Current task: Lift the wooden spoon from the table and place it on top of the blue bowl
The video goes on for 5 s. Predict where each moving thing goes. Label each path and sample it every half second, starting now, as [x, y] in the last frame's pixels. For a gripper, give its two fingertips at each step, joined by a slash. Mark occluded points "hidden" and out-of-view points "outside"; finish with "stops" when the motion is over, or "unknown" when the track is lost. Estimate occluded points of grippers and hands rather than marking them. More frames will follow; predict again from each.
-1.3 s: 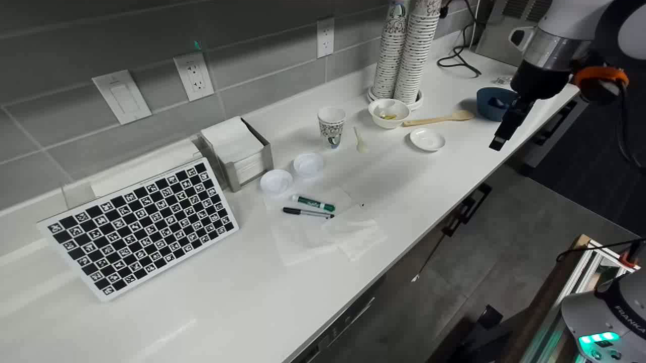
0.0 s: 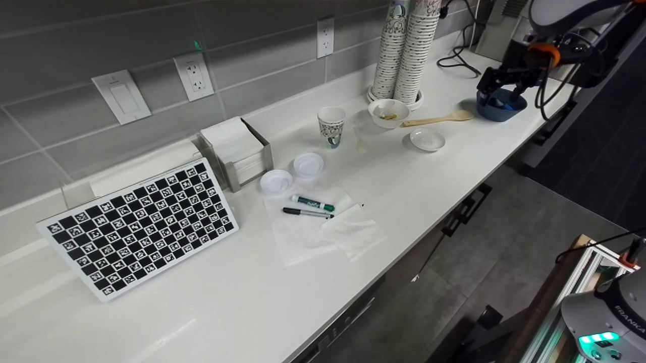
wooden spoon: [442, 119] [442, 119] [442, 119] [442, 119] [442, 119] [442, 119] [442, 119] [442, 120] [442, 122] [443, 123] [460, 110]
gripper: [512, 101]/[484, 105] [510, 100]/[481, 104] [505, 107]/[473, 106] [496, 109]/[466, 106] [479, 120]/[452, 113] [456, 119]/[437, 107] [445, 118]/[436, 102] [449, 124]/[443, 109] [445, 125]/[440, 119] [445, 124]/[442, 122] [462, 112]/[458, 110]

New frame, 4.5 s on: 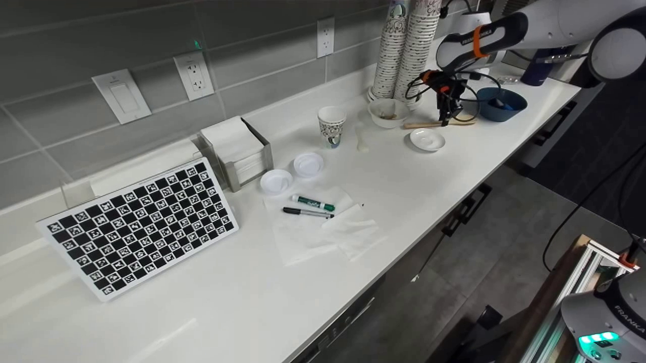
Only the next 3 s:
wooden spoon: [443, 123] [461, 108] [473, 83] [494, 79] [508, 76] [504, 83] [500, 90]
gripper: [445, 125]/[443, 122] [463, 110]/[459, 108] [475, 86]/[469, 84] [495, 84]/[491, 81] [509, 79]/[507, 76] [504, 90]/[501, 87] [504, 91]/[498, 87]

